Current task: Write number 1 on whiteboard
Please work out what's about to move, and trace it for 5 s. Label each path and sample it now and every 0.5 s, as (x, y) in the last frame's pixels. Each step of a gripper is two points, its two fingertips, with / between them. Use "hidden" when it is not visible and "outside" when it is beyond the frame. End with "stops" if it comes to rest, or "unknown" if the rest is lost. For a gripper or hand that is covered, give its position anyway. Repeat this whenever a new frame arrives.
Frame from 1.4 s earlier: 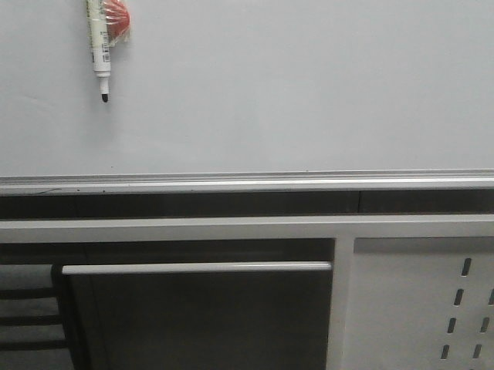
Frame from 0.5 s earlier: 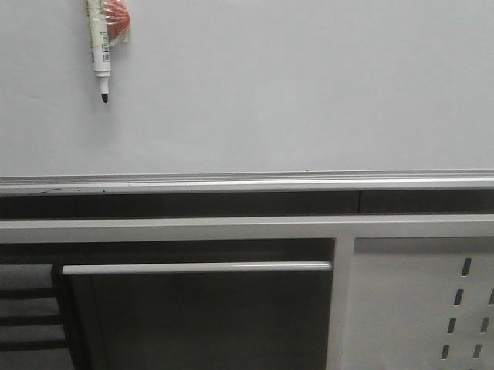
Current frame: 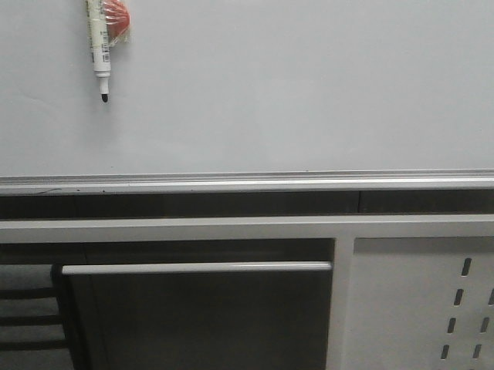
white marker with red magnet: (100, 32) (100, 32) (100, 32) (100, 32) (100, 32) (100, 32) (115, 39) (152, 57) (211, 114) (251, 109) (264, 94)
left gripper: outside outside outside outside (54, 1)/(29, 14) (101, 8)/(60, 18) (133, 28)/(103, 33) (167, 52)/(146, 50) (216, 145)/(204, 131) (261, 135)/(248, 123) (275, 113)/(261, 103)

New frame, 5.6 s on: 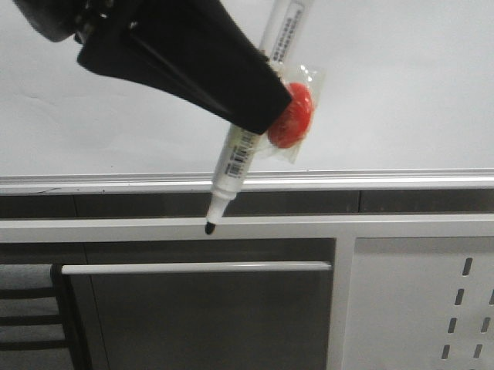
white marker with red magnet: (264, 99) (284, 58) hidden hidden (266, 4) (269, 20) (274, 40) (267, 52) (214, 49) (174, 58) (152, 53)
left gripper: (276, 114)/(262, 104) (233, 32)/(199, 32) outside outside outside outside outside outside outside (147, 41)/(128, 39) (181, 58)/(160, 55)

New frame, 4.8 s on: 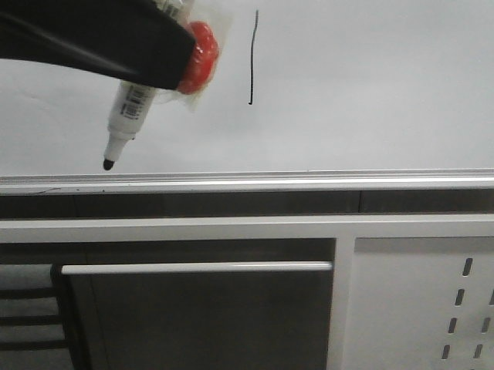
white marker with red magnet: (156, 58) (145, 47) (61, 27) (23, 17) (66, 18) (99, 20) stops
left gripper: (185, 65)/(164, 62) (174, 47)/(154, 45) outside outside outside (122, 5)/(90, 9) (133, 6)/(90, 13) outside outside outside outside

